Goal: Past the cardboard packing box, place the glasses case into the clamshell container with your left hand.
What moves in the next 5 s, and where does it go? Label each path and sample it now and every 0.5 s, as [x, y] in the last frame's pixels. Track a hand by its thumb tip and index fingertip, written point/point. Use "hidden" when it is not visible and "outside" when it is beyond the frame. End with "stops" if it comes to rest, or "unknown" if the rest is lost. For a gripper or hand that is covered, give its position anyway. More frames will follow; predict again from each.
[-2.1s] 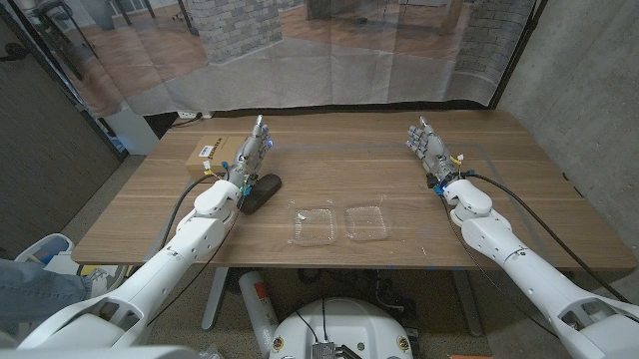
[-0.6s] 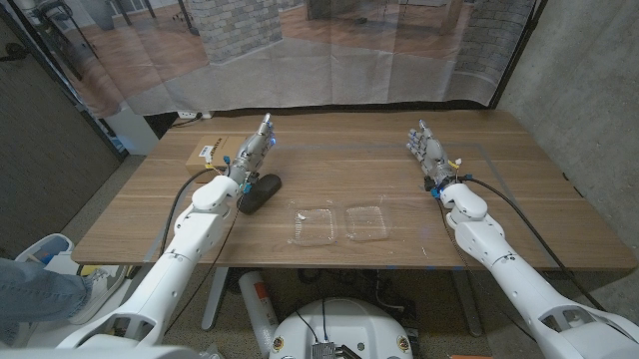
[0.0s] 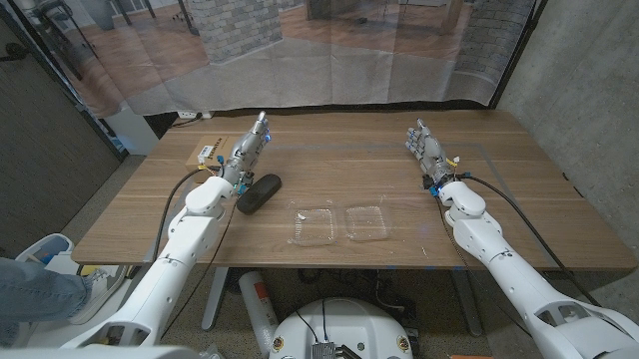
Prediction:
left hand: [264, 113]/[267, 122] [260, 110]/[264, 118] [255, 110]/[260, 117] [249, 111]/[253, 117] [248, 114]/[250, 118] [247, 117]/[246, 119] [247, 120]/[243, 120] [248, 124]/[243, 121] [250, 130]/[241, 123] [252, 133]/[239, 123] [252, 135]/[238, 124]

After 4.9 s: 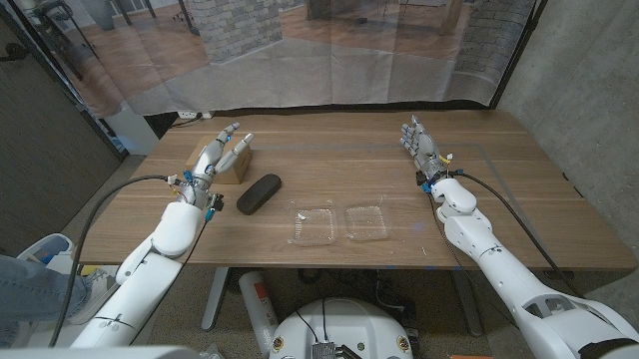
left hand: [252, 135]/[238, 124] [256, 139]/[241, 127] [262, 144]/[245, 130] [265, 148]/[247, 132] [268, 152]/[248, 135] [270, 156]/[249, 137] [271, 160]/[248, 138] [272, 163]/[248, 139] [273, 167]/[248, 141] [274, 174]/[253, 147] [274, 179]/[253, 151]

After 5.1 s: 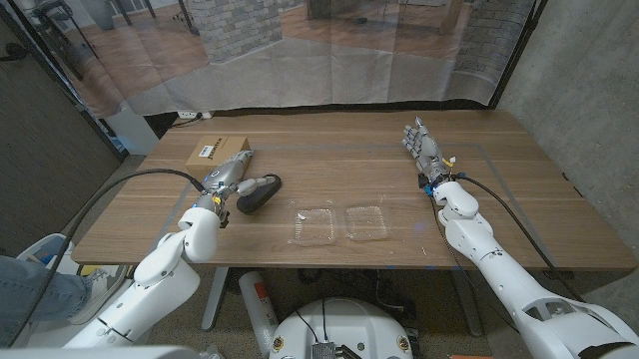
left hand: [275, 179]/[253, 152] [275, 182]/[253, 157] [277, 186]/[255, 160] [278, 189]/[259, 164] [278, 192]/[262, 167] [279, 194]/[265, 170] [280, 195]/[269, 174] [279, 196]/[269, 175] [276, 196]/[269, 175] stops

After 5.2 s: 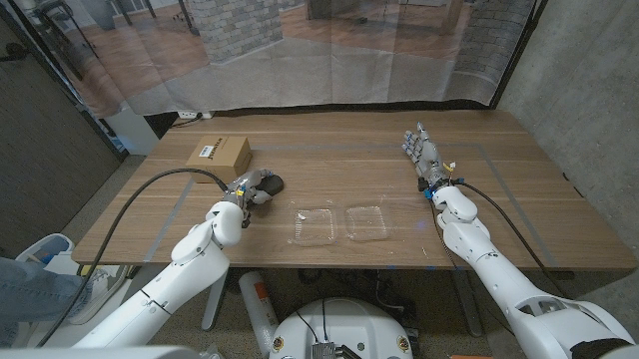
black glasses case: [261, 192] [261, 191] [262, 188] [262, 186] [262, 182] [262, 178] [264, 174] [267, 170] [269, 166] [273, 162] [278, 157]
left hand: [271, 196]/[272, 174] [272, 196]/[274, 172] [274, 193]/[276, 170] [274, 191]/[276, 168] [274, 188]/[276, 164] [274, 183]/[276, 160] [275, 180]/[278, 157] [278, 177]/[281, 154] [280, 173]/[285, 150] [284, 169]/[290, 146] [289, 165]/[296, 142]

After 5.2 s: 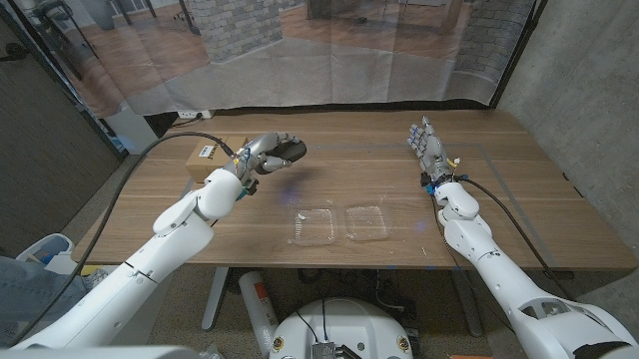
black glasses case: [280, 155] [286, 154] [292, 153] [299, 153] [304, 154] [310, 158] [316, 162] [322, 166] [329, 171] [335, 175] [343, 180]
left hand: [291, 164]/[299, 141] [297, 164]/[306, 140] [303, 164]/[313, 140] [309, 164]/[320, 140] [314, 166]/[326, 143] [320, 171]/[332, 148] [325, 176]/[339, 153] [330, 180]/[345, 158] [335, 184]/[352, 163] [340, 188]/[359, 168] [347, 193]/[367, 175]

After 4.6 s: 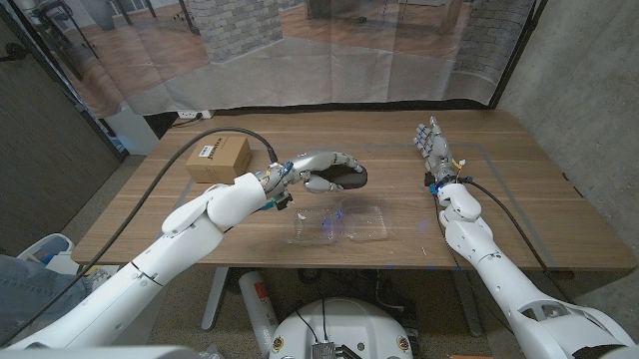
black glasses case: [336, 176] [344, 181] [351, 186] [356, 191] [359, 194] [363, 198] [366, 202] stops
left hand: [341, 188]/[360, 170] [348, 194]/[368, 177] [353, 201]/[375, 185] [357, 205]/[380, 190] [359, 208]/[382, 194] [363, 212]/[385, 199] [366, 216]/[388, 204] [369, 218]/[390, 207] stops

